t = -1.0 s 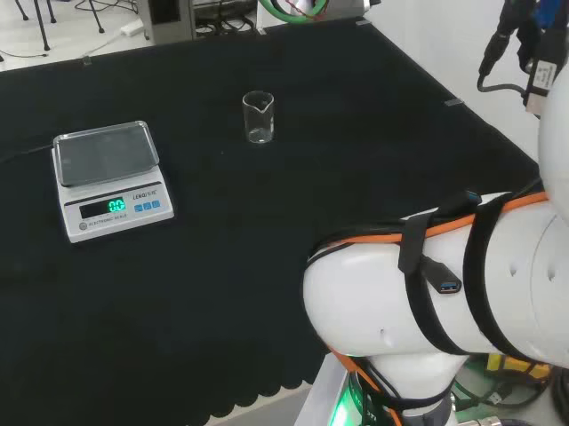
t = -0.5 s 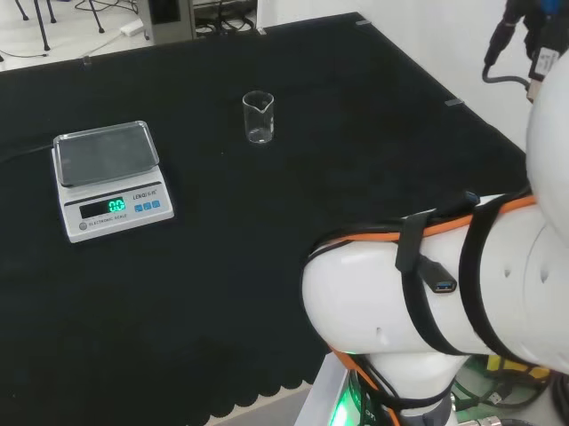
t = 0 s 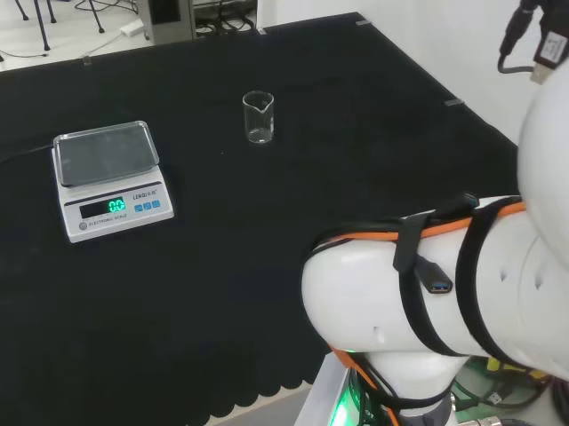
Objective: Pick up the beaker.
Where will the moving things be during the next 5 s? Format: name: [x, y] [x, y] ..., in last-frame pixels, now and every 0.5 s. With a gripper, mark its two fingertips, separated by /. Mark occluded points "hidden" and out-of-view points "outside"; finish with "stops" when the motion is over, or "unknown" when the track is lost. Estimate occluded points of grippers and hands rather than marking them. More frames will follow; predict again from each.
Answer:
robot gripper: outside [314, 37]/[283, 12] [331, 63]/[301, 38] [335, 51]/[305, 27] [328, 50]/[297, 27] [307, 69]/[276, 48] [287, 91]/[255, 72] [282, 104]/[252, 85] [278, 117]/[249, 99] [271, 126]/[249, 108] [269, 118]/[250, 99]

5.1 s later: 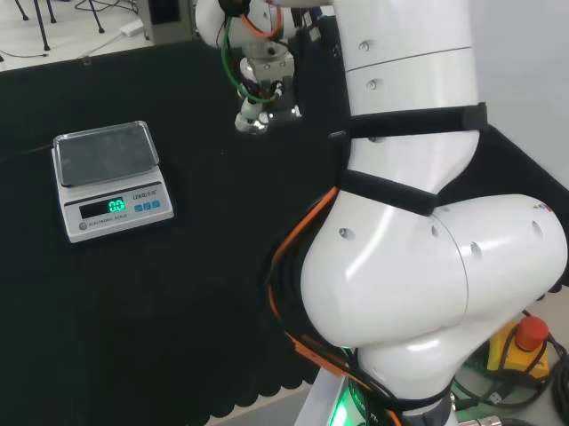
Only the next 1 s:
clear glass beaker: [256, 107] [249, 75] [212, 71]
robot gripper: [269, 115]/[250, 97] [265, 83]/[244, 66] [233, 76]/[207, 60]

